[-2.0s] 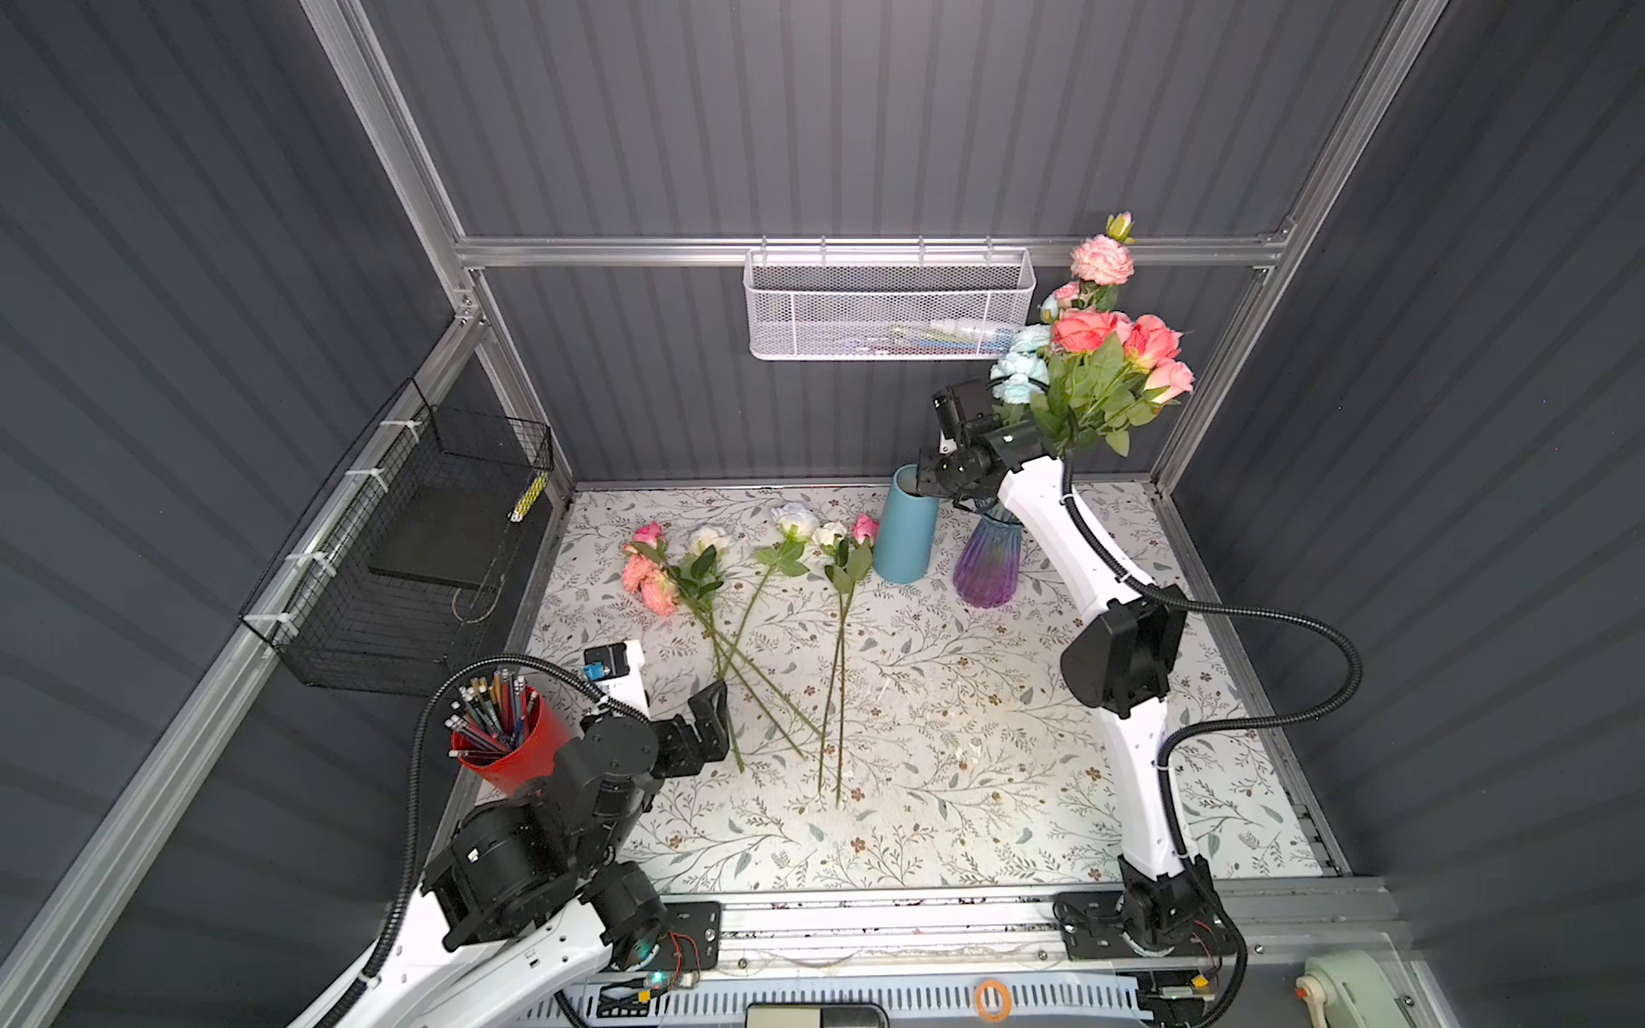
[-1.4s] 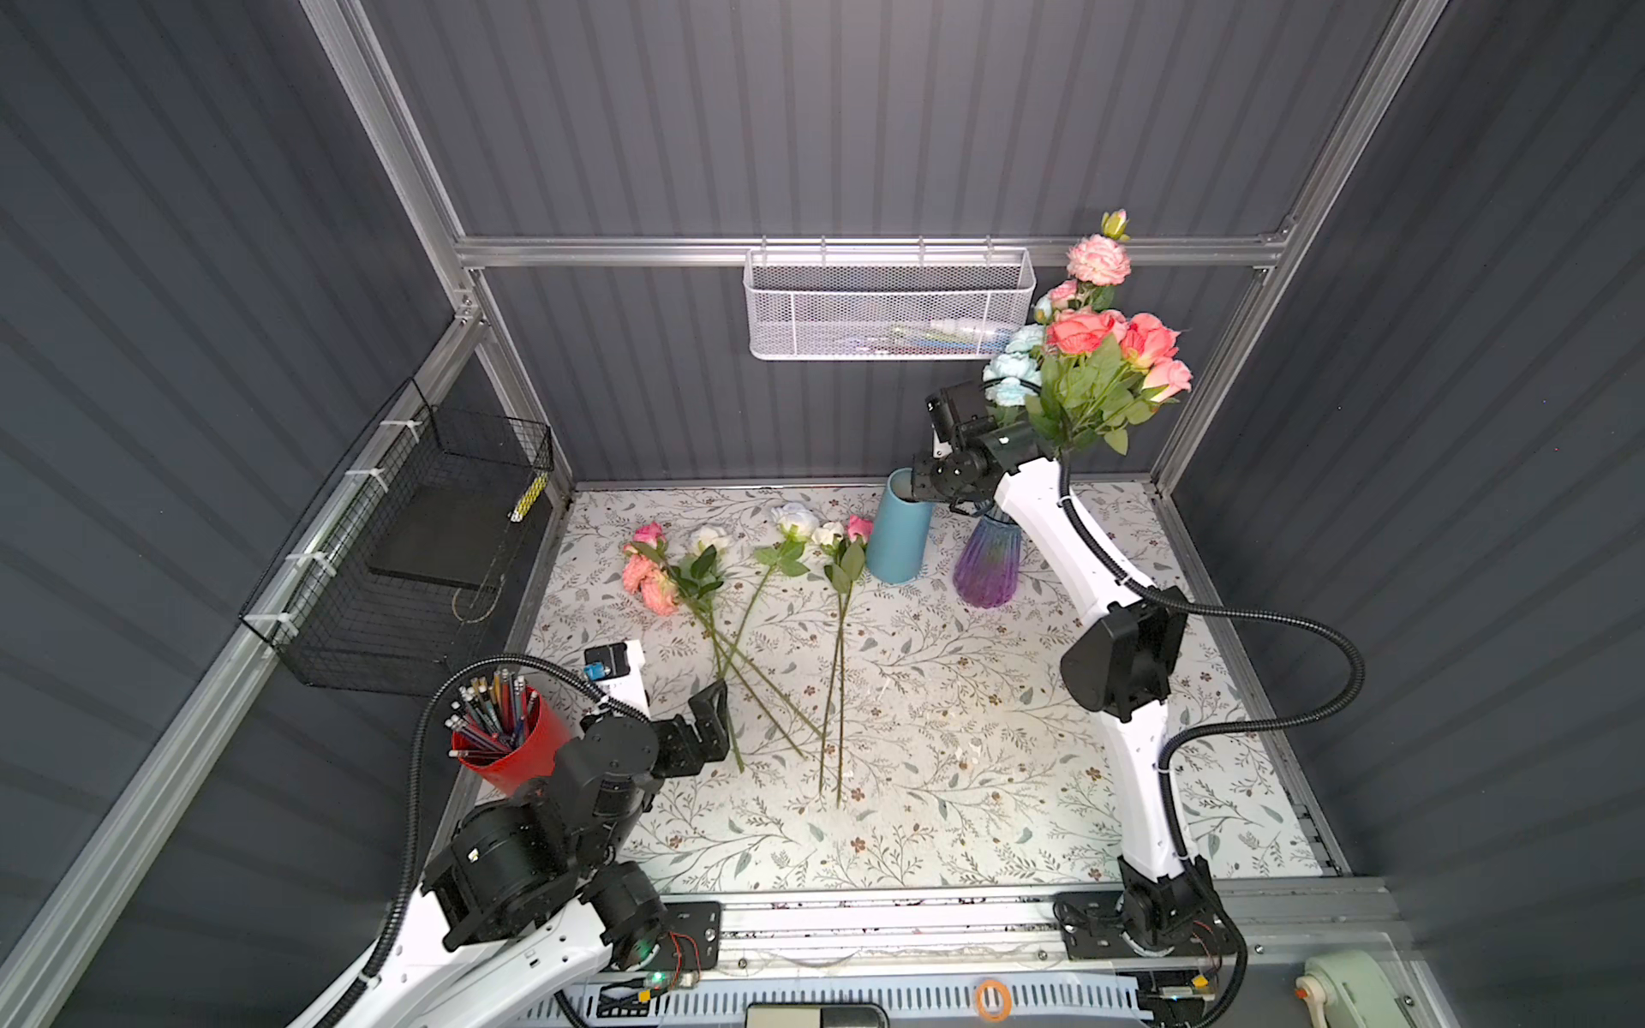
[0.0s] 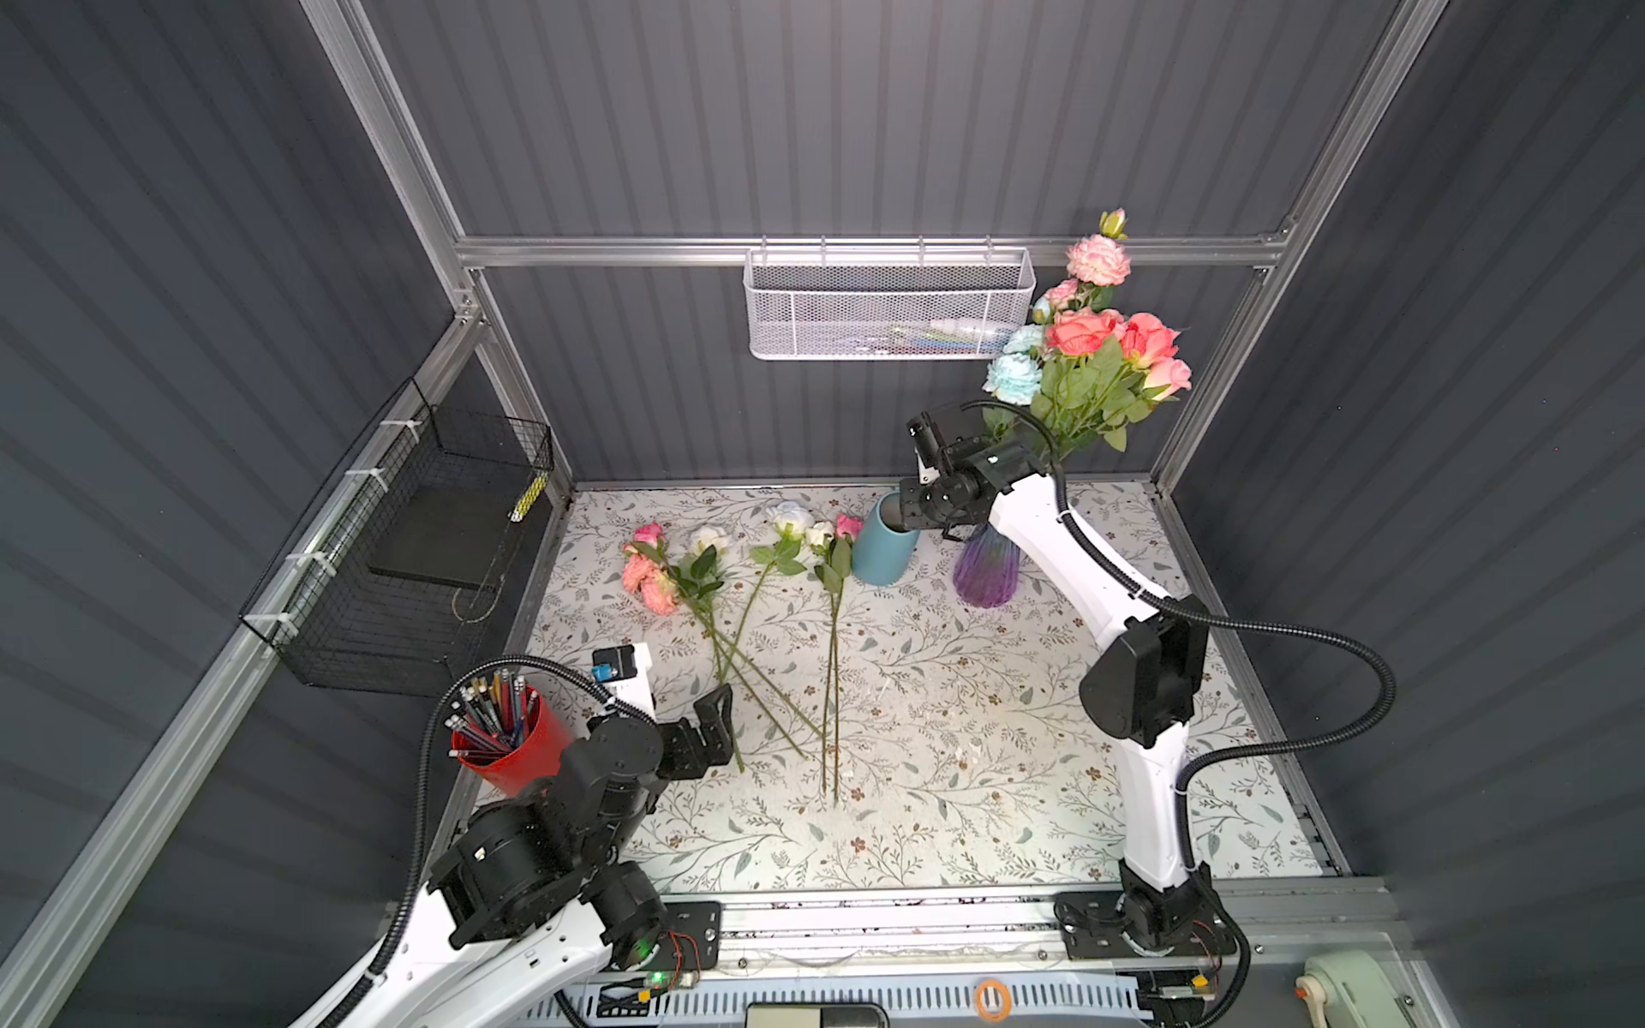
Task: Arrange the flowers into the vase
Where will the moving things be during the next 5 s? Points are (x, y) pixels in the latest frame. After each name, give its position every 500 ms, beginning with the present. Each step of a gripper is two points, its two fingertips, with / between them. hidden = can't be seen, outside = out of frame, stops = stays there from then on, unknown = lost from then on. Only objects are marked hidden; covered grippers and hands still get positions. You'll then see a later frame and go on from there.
teal ceramic vase: (887, 537) (883, 543) (880, 548) (879, 556) (885, 573) (894, 599) (903, 630) (907, 655) (903, 662) stops
robot's left gripper: (658, 698)/(731, 691) (666, 694)/(739, 687) (682, 686)/(754, 682) (697, 680)/(769, 678) (715, 673)/(786, 673) (720, 676)/(789, 677) (719, 681)/(788, 683) (721, 682)/(790, 685) (724, 689)/(791, 694) (734, 693)/(801, 700) (722, 656)/(777, 652)
robot's right gripper: (916, 507)/(920, 507) (917, 517)/(921, 517) (918, 521)/(921, 521) (916, 529)/(920, 529) (926, 544)/(929, 544) (929, 564)/(932, 563) (942, 596)/(945, 595) (937, 618)/(940, 617) (920, 615)/(923, 614) (907, 606)/(926, 598) (943, 574)/(975, 564)

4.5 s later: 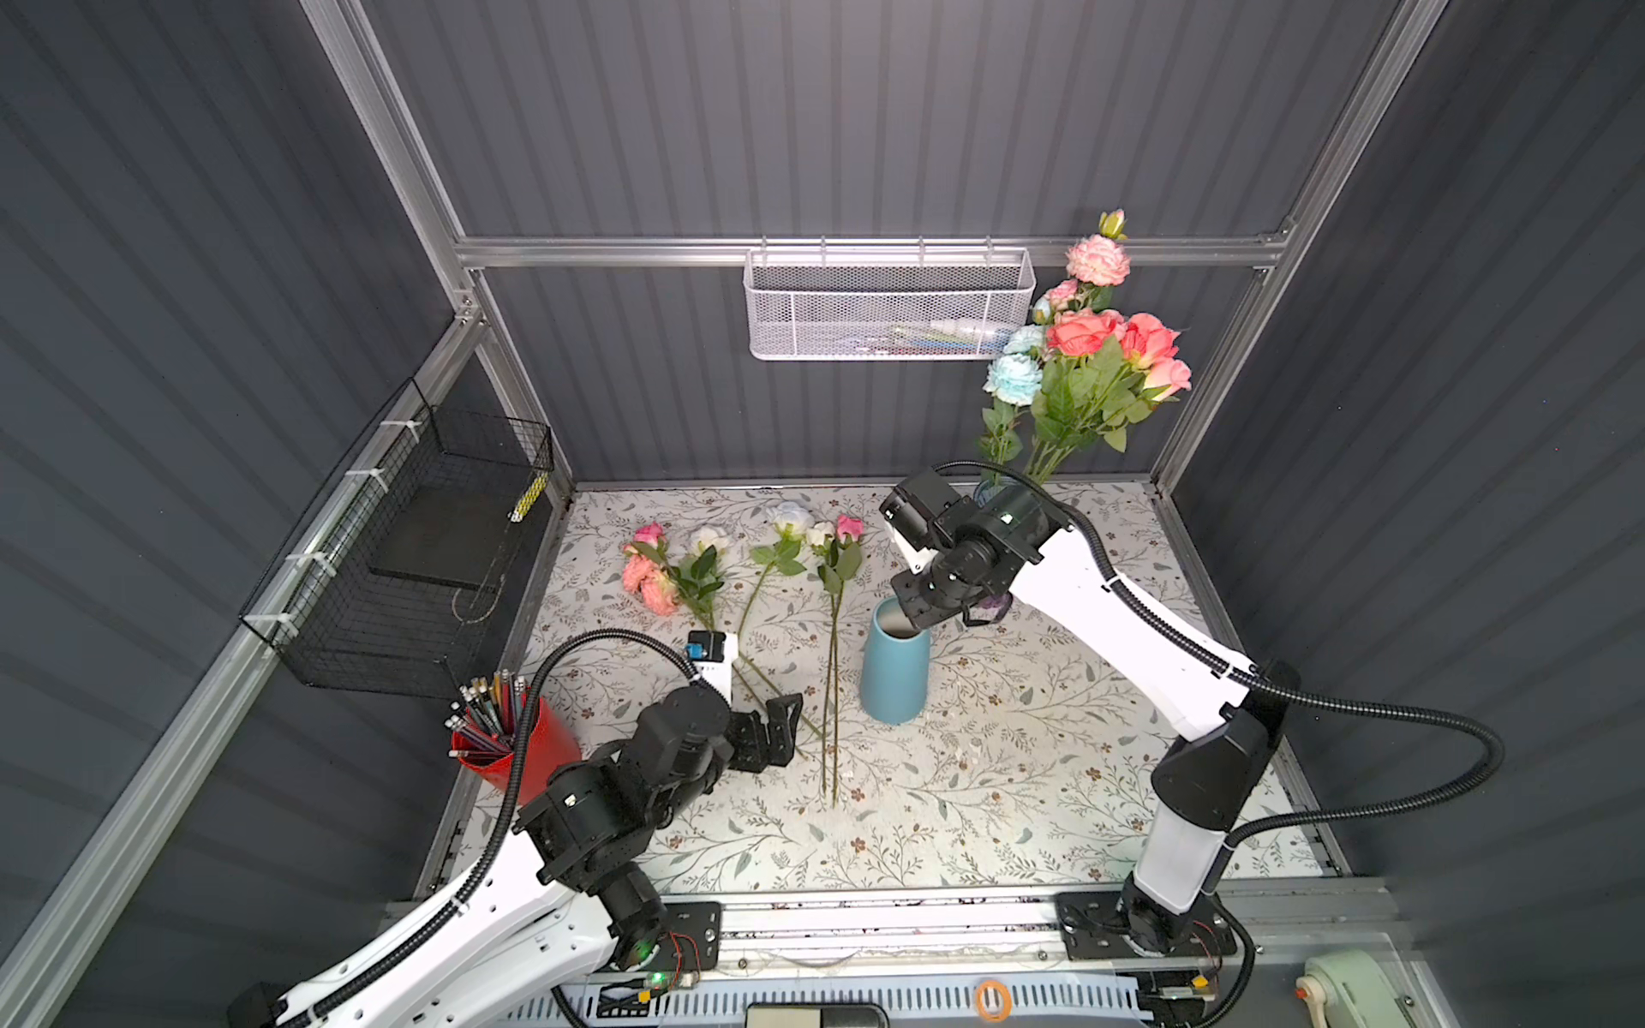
white rose with narrow leaves: (717, 637) (717, 637) (717, 637) (717, 637) (717, 637) (737, 600) (787, 539) (813, 514) (814, 514) (929, 409) (944, 422)
robot's left gripper: (734, 693)/(801, 700) (722, 656)/(777, 652) (710, 645)/(736, 639) (707, 645)/(723, 642) (717, 657)/(721, 656) (721, 597)/(725, 596) (765, 558)/(768, 559) (815, 576)/(818, 577) (813, 574)/(820, 576) (719, 589)/(778, 602) (654, 635)/(721, 631)
robot's right gripper: (907, 606)/(926, 598) (943, 574)/(975, 564) (1012, 632)/(1020, 632) (989, 605)/(991, 605) (998, 610)/(999, 610) (993, 601)/(1013, 602) (910, 569)/(933, 562) (805, 544)/(821, 539) (798, 538)/(799, 538) (876, 489)/(877, 489) (930, 460)/(932, 460)

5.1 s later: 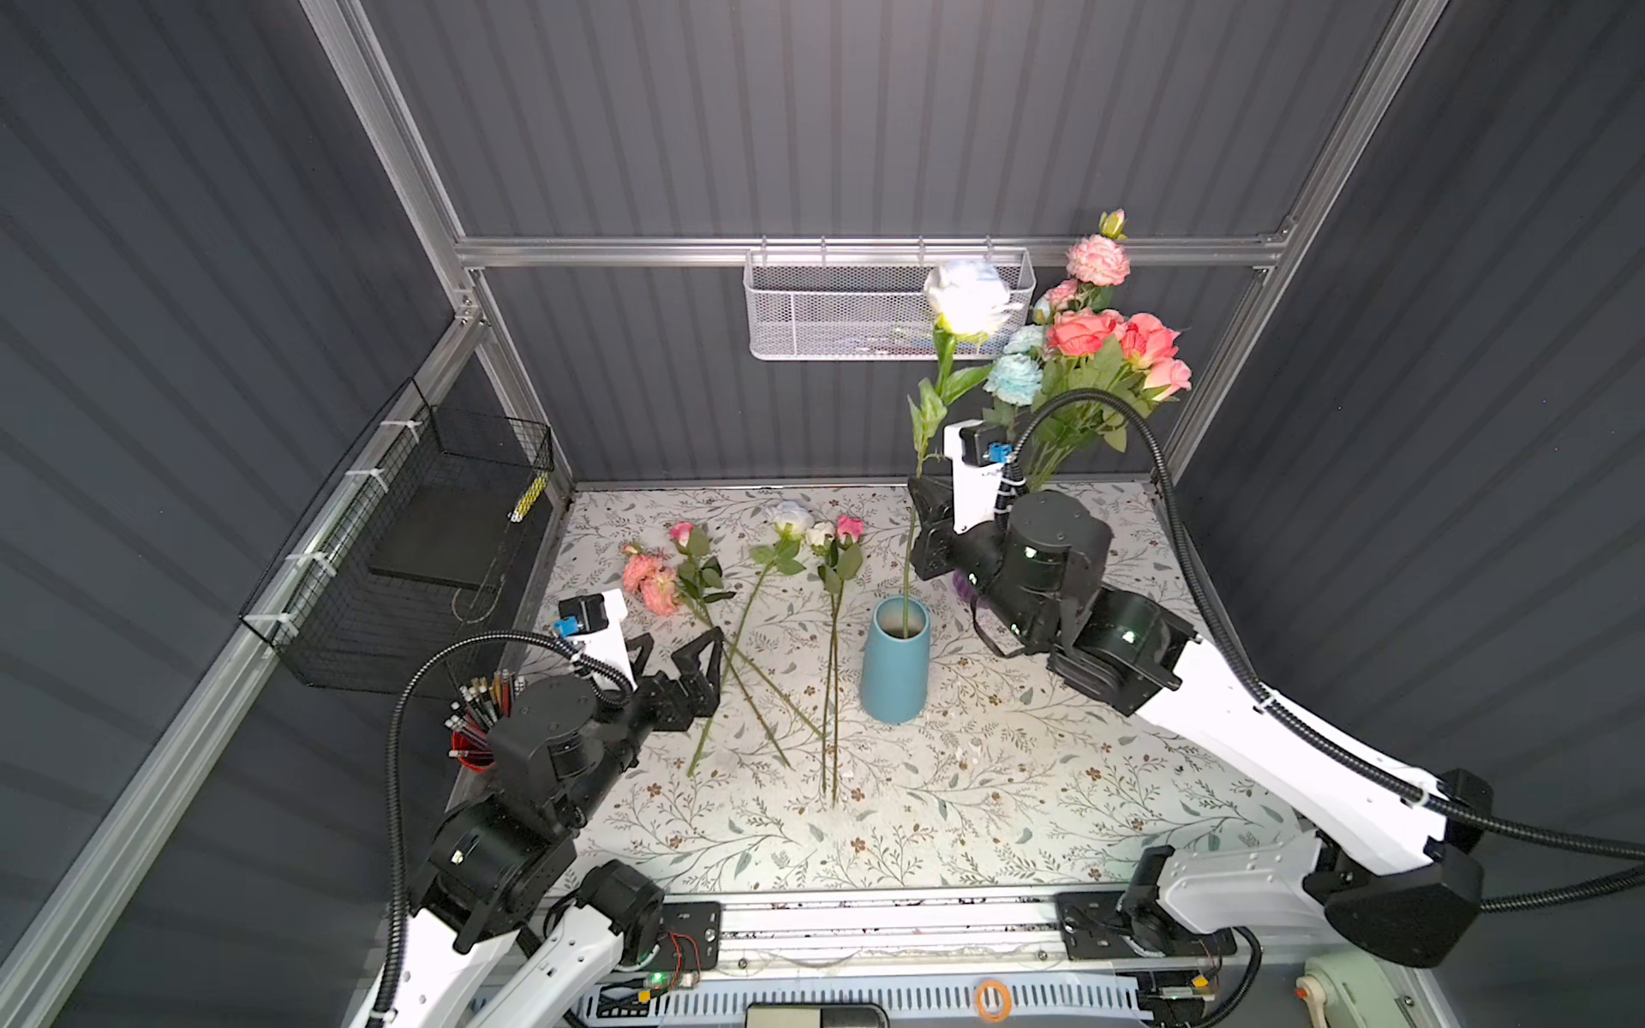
white rose with narrow leaves: (941, 432) (928, 475) (933, 537) (969, 549) stops
white rose with broad leaves: (748, 635) (748, 635) (748, 635) (748, 635) (747, 635) (748, 621) (762, 551) (787, 479) (817, 415) (827, 393) (835, 367)
robot's left gripper: (656, 637)/(723, 632) (659, 638)/(723, 632) (680, 650)/(738, 644) (719, 656)/(761, 648) (735, 609)/(758, 609) (749, 618)/(752, 618) (766, 533)/(769, 532) (805, 499)/(808, 499) (836, 446)/(839, 447) (846, 418)/(850, 419) (848, 388)/(852, 390)
robot's right gripper: (917, 478)/(919, 477) (905, 522)/(907, 521) (893, 563)/(912, 557) (971, 578)/(994, 571) (1029, 639)/(1053, 635) (1040, 661)/(1063, 658) (1038, 659)/(1060, 657) (1032, 663)/(1055, 662) (971, 680)/(1020, 673) (986, 675)/(1032, 673) (993, 677)/(1038, 676)

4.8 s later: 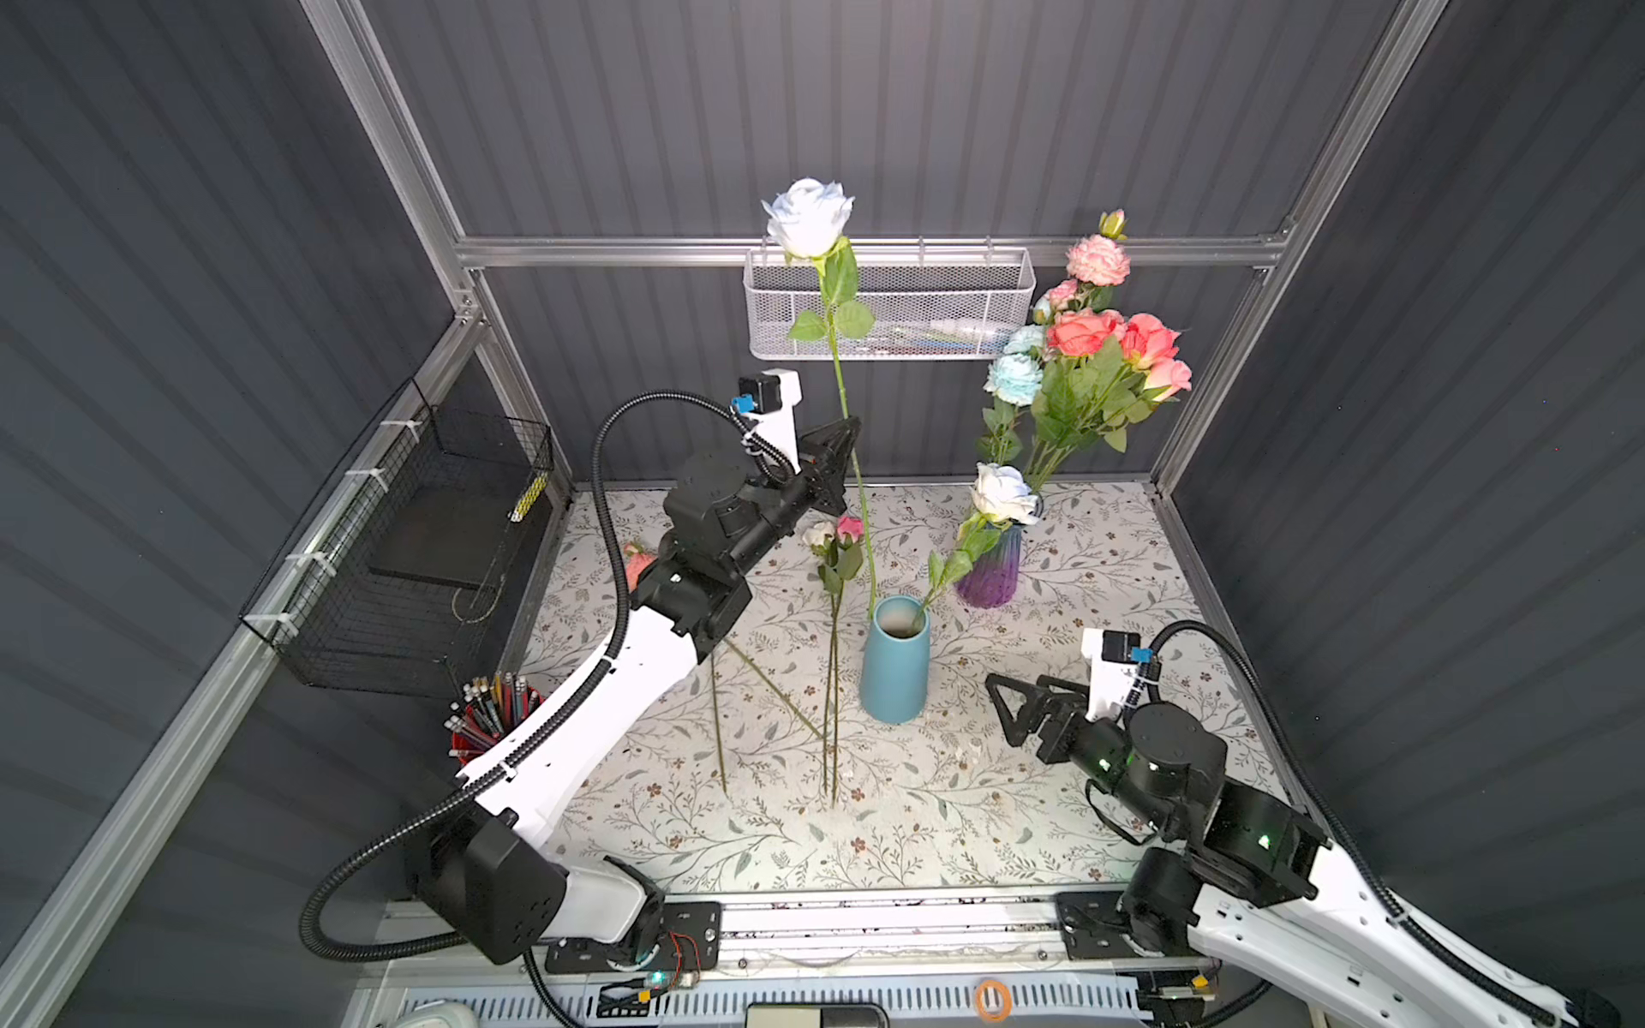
white rose with broad leaves: (833, 380) (838, 347) (905, 398) (929, 477) (895, 504) (909, 499) stops
pink rose: (715, 645) (715, 645) (715, 645) (715, 645) (715, 645) (715, 645) (715, 645) (715, 645) (715, 645) (720, 627) (729, 596)
robot's left gripper: (855, 420)/(858, 421) (837, 391)/(841, 393) (899, 435)/(902, 437) (918, 533)/(921, 535) (893, 567)/(919, 578) (846, 568)/(890, 589) (700, 681)/(754, 677) (681, 689)/(720, 679) (704, 695)/(724, 690) (715, 694)/(722, 692) (724, 662)/(726, 661)
robot's right gripper: (991, 676)/(1036, 676) (995, 676)/(1040, 676) (995, 674)/(1040, 676) (987, 682)/(1032, 685) (980, 685)/(1025, 689) (979, 686)/(1024, 689) (966, 688)/(1005, 690) (965, 682)/(994, 684) (980, 684)/(1004, 686) stops

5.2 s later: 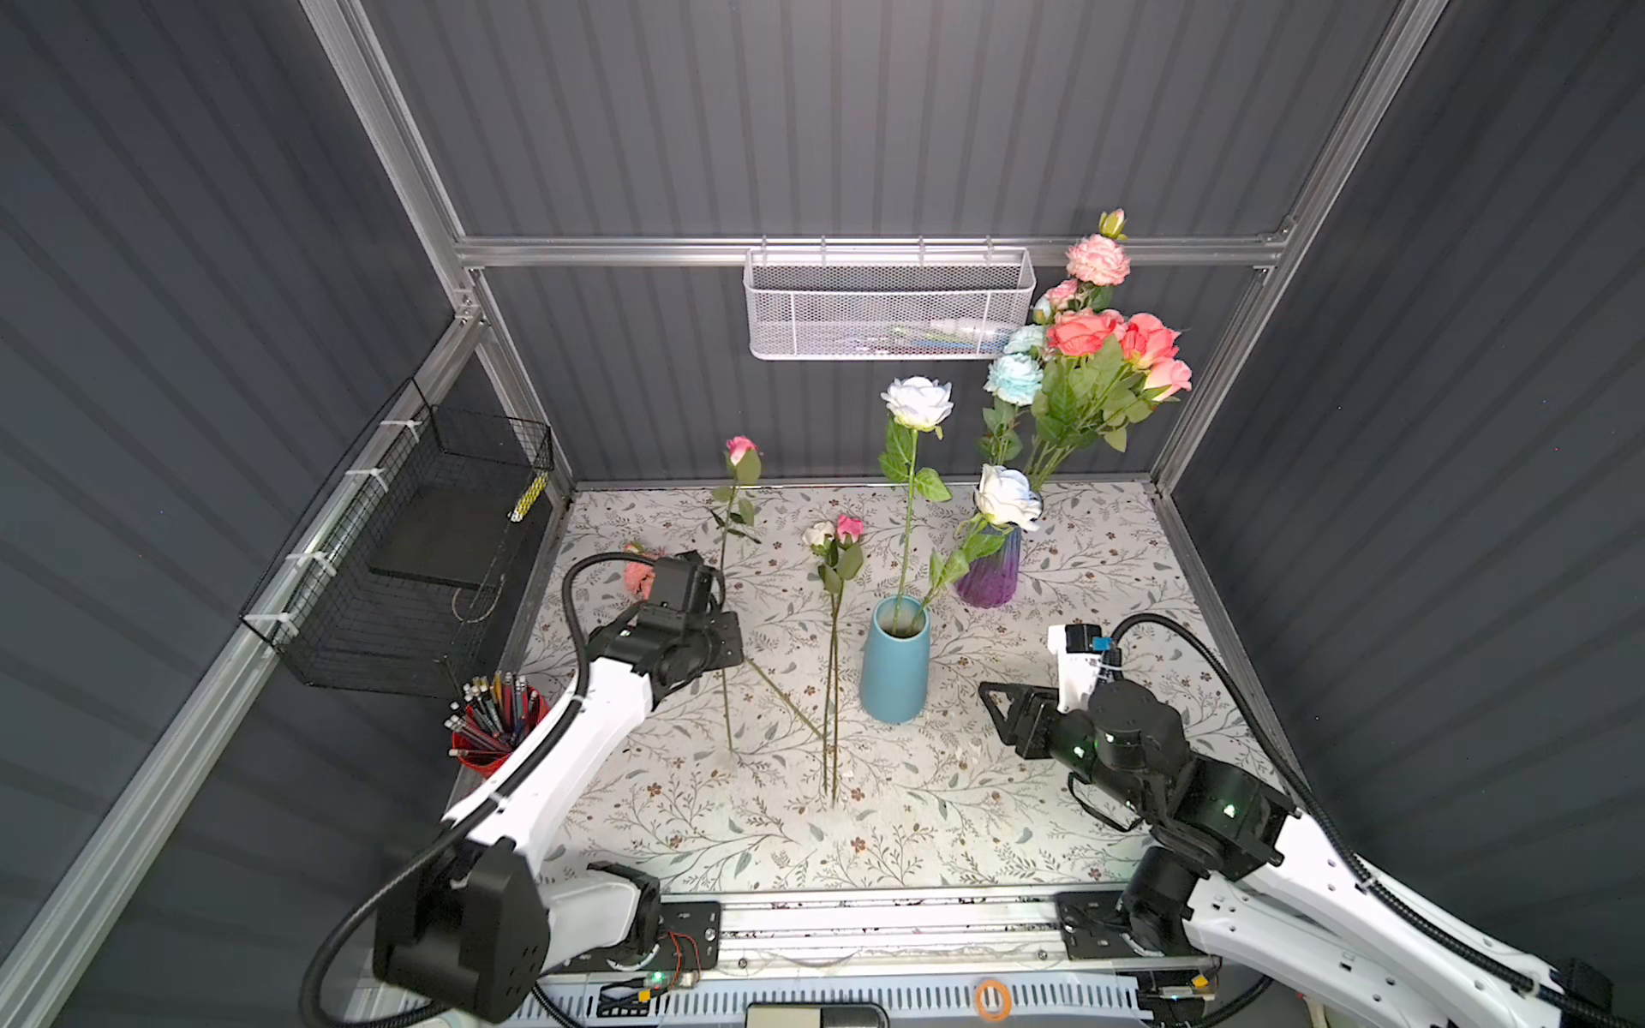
pink rose: (733, 586) (694, 499) (766, 504) (783, 504) (777, 504) (778, 499) (901, 398) (922, 422) (911, 496) (917, 523) (927, 522)
robot's left gripper: (723, 640)/(726, 639) (720, 613)/(723, 614) (781, 626)/(783, 627) (790, 625)/(792, 625) (787, 627)/(789, 627) (764, 621)/(802, 630) (694, 649)/(752, 658) (694, 656)/(754, 662) (700, 661)/(760, 665) (708, 662)/(768, 666) (718, 657)/(777, 660)
robot's right gripper: (981, 683)/(1004, 684) (948, 628)/(973, 618) (834, 571)/(871, 552) (772, 554)/(806, 540) (763, 549)/(774, 546) (764, 544)/(766, 543) (859, 485)/(861, 484) (899, 467)/(901, 466) (890, 555)/(896, 553) (892, 562)/(909, 557) (909, 575)/(939, 566)

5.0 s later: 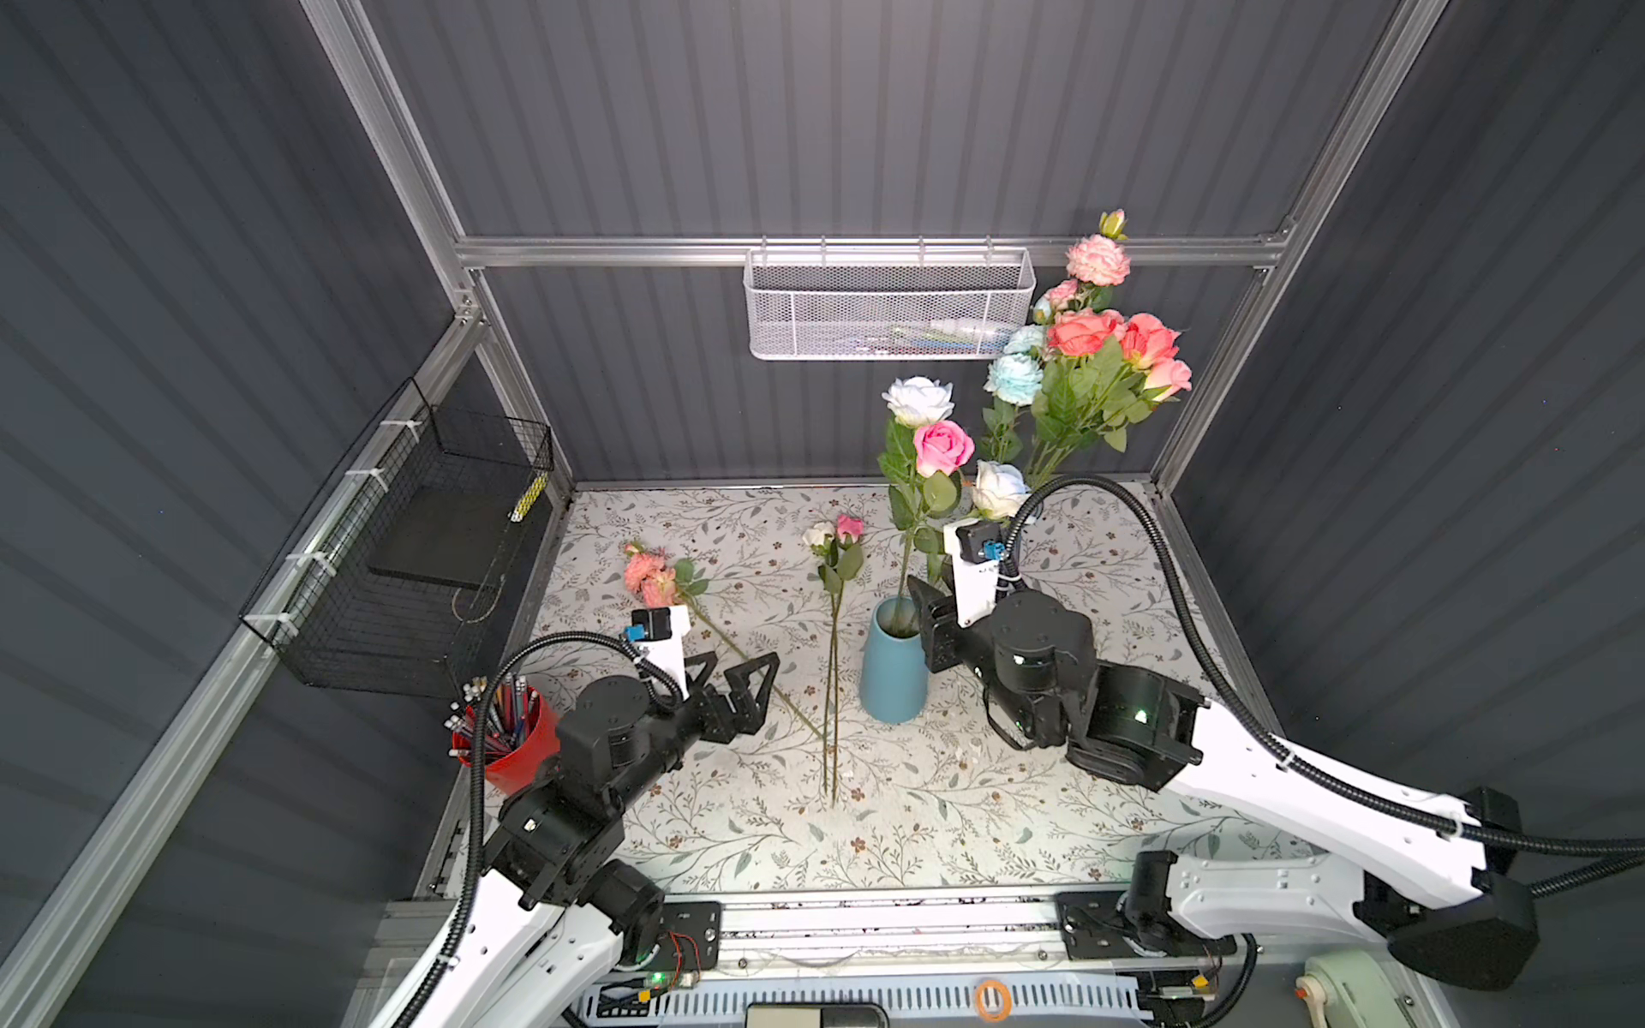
peach multi-bloom flower stem: (715, 635) (715, 635) (715, 635) (715, 635) (713, 634) (704, 630) (735, 573) (812, 464) (861, 375) (874, 427) (884, 481)
robot's left gripper: (719, 656)/(778, 659) (715, 685)/(756, 674) (692, 638)/(726, 622) (695, 633)/(721, 620) (705, 636)/(718, 629) (703, 622)/(707, 621) (729, 561)/(733, 560) (824, 501)/(828, 503) (881, 431)/(885, 433) (893, 471)/(897, 472) (898, 531)/(902, 532)
robot's right gripper: (911, 576)/(941, 566) (993, 622)/(1018, 616) (1018, 667)/(1043, 665) (1034, 678)/(1061, 678) (1046, 673)/(1073, 674) (1039, 675)/(1066, 675) (991, 684)/(1023, 681) (979, 692)/(1003, 695) stops

